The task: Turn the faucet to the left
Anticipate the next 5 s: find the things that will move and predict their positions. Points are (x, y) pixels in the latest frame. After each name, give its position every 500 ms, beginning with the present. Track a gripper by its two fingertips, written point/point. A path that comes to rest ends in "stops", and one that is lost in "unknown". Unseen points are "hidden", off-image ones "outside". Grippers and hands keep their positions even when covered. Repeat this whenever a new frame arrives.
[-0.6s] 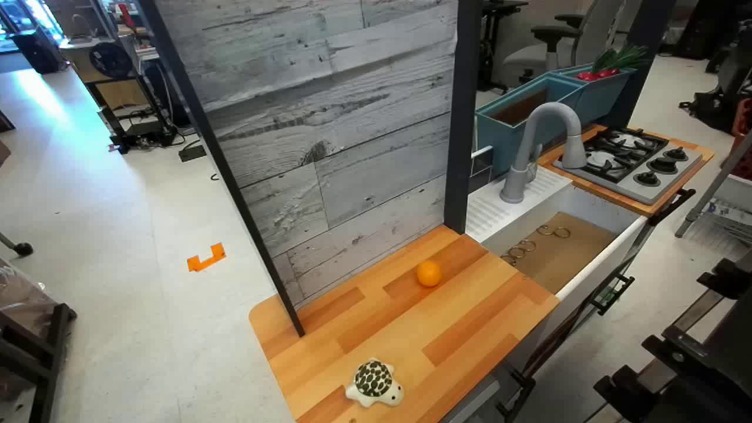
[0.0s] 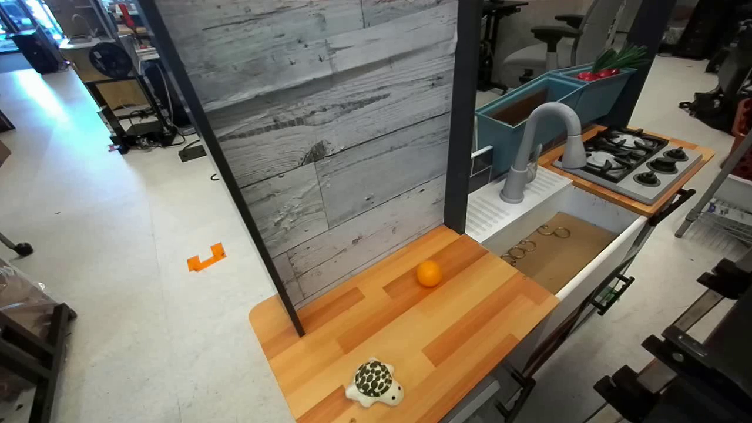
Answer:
gripper: outside outside outside outside outside (738, 82)/(686, 121) (691, 119)/(636, 149) (661, 134)/(610, 159) (620, 141)/(575, 164) (598, 147)/(556, 169) (579, 155)/(541, 177)

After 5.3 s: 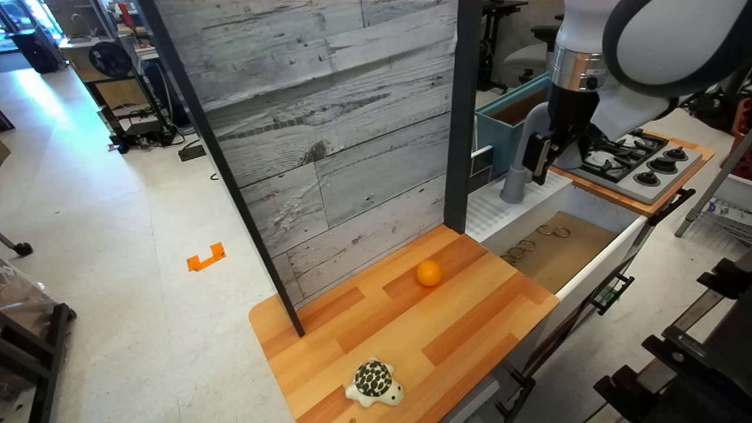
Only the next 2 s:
gray toy faucet: (539, 149) (535, 151) (521, 157) (513, 159) hidden
gripper: (577, 159)/(539, 181) (567, 165)/(530, 188) (519, 171)/(484, 197) (510, 181)/(477, 208) (527, 199)/(497, 230)

